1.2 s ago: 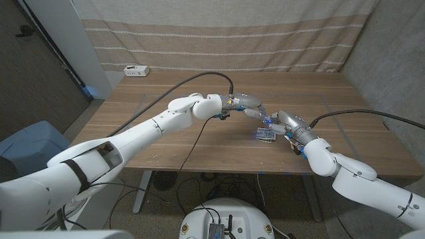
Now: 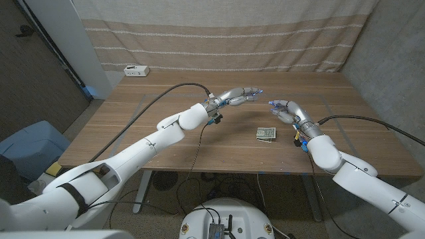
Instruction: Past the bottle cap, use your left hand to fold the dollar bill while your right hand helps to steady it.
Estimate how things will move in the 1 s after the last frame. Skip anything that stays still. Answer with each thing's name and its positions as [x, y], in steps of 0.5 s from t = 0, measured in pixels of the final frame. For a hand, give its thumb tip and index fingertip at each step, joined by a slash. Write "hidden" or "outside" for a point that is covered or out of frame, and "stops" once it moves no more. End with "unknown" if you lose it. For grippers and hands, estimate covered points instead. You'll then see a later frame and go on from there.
left robot hand: [256, 98]/[262, 92] [246, 91]/[252, 85] [235, 87]/[239, 80]
right robot hand: [272, 111]/[269, 103] [271, 104]/[269, 97] [275, 95]/[275, 90]

